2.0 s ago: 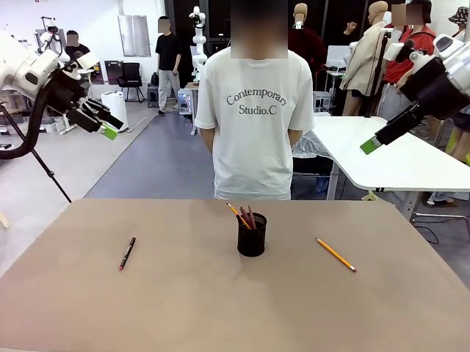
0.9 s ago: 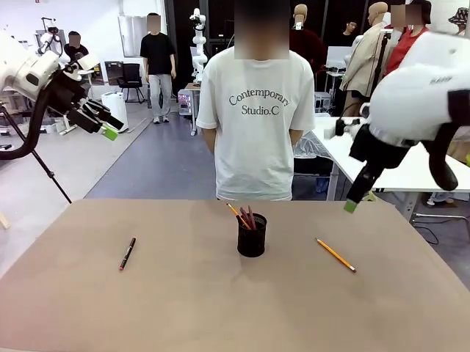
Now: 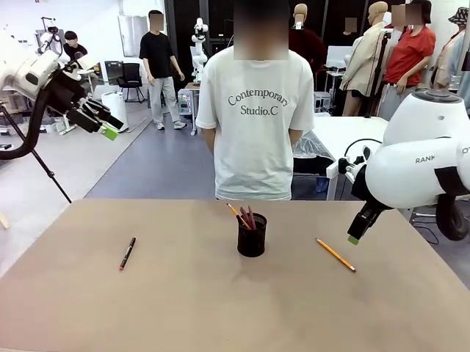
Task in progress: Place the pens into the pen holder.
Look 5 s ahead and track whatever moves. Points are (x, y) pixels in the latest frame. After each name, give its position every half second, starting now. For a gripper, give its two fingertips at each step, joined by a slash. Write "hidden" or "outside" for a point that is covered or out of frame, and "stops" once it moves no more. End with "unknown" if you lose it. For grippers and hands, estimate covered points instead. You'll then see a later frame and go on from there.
yellow pencil: (336, 254) (336, 254) (336, 254) (336, 254) (336, 254) (336, 254) (336, 254) (336, 254) (325, 246) (311, 236) (304, 211)
robot's right gripper: (370, 222)/(352, 241) (364, 229)/(346, 248) (346, 242)/(326, 257) (341, 240)/(321, 254) (338, 241)/(317, 253) (337, 242)/(316, 253) (333, 242)/(314, 252) (328, 244)/(318, 249) (324, 246)/(322, 247) (302, 233)/(301, 233) (291, 200)/(291, 199)

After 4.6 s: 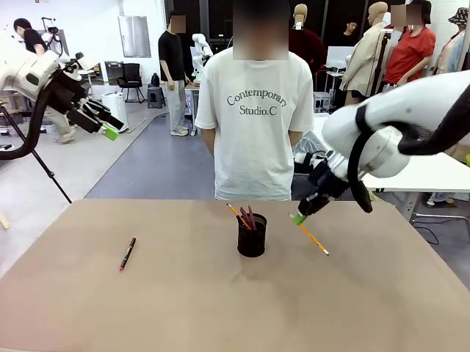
yellow pencil: (308, 234) (303, 205) (297, 177) (285, 167) (273, 177) (262, 187) (257, 202) (252, 222) stops
robot's right gripper: (297, 225)/(296, 225) (292, 193)/(291, 192) (293, 155)/(292, 155) (291, 147)/(291, 147) (283, 152)/(282, 153) (256, 173)/(256, 174) (256, 183)/(256, 184) (257, 182)/(256, 186) (261, 177)/(259, 188) (263, 177)/(262, 190) (280, 170)/(284, 178)

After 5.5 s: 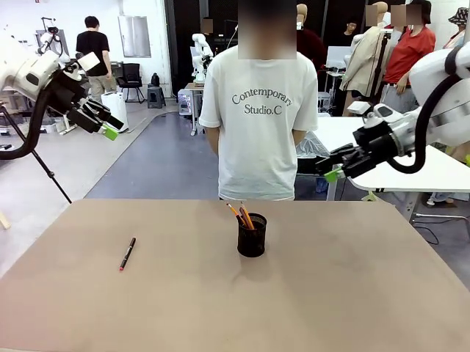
robot's left gripper: (116, 138)/(122, 126) (116, 138)/(122, 126) (116, 138)/(122, 126) (116, 138)/(122, 126) (116, 138)/(122, 126) (114, 144)/(118, 132) (95, 183)/(93, 164) (95, 211)/(82, 194) (99, 216)/(83, 200) (104, 225)/(80, 211) (119, 239)/(89, 234)
robot's right gripper: (317, 169)/(325, 178) (338, 161)/(346, 172) stops

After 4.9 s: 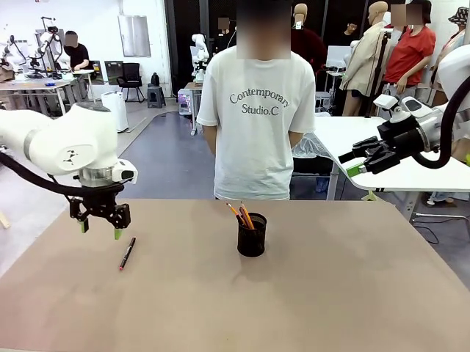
black pen with pink end: (128, 254) (128, 254) (128, 254) (128, 254) (128, 254) (128, 254) (128, 254) (128, 254) (128, 254) (128, 254) (140, 238)
robot's left gripper: (116, 238)/(86, 231) (125, 237)/(97, 233) (127, 238)/(99, 233) (131, 239)/(103, 235) (137, 252)/(109, 248) (140, 250)/(112, 246) (140, 248)/(112, 245) (139, 246)/(110, 244) (142, 248)/(116, 248) (136, 247)/(125, 247) (137, 247)/(133, 246)

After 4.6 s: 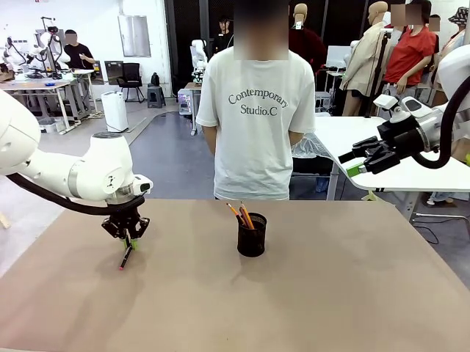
black pen with pink end: (128, 254) (143, 235) (158, 215) (170, 194) (169, 192) (184, 180) (208, 177) (227, 180) (228, 181) (234, 187) (239, 204)
robot's left gripper: (135, 247)/(126, 247) (143, 245)/(139, 245) (171, 217)/(168, 218) (176, 184)/(175, 184) (175, 183)/(175, 182) (188, 171)/(188, 170) (211, 163)/(211, 161) (230, 173)/(230, 170) (230, 174)/(231, 171) (233, 179)/(234, 177) (247, 189)/(248, 186)

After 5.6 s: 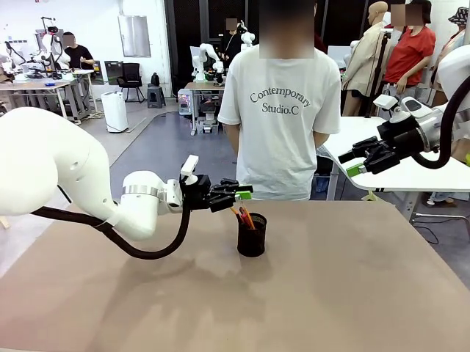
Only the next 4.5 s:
robot's left gripper: (252, 195)/(253, 190) (248, 200)/(252, 185) (245, 203)/(251, 185) (245, 205)/(251, 186) (224, 203)/(237, 186) (184, 187)/(204, 172) (164, 180)/(178, 169) (151, 174)/(163, 163) (144, 175)/(152, 162) (142, 178)/(147, 164)

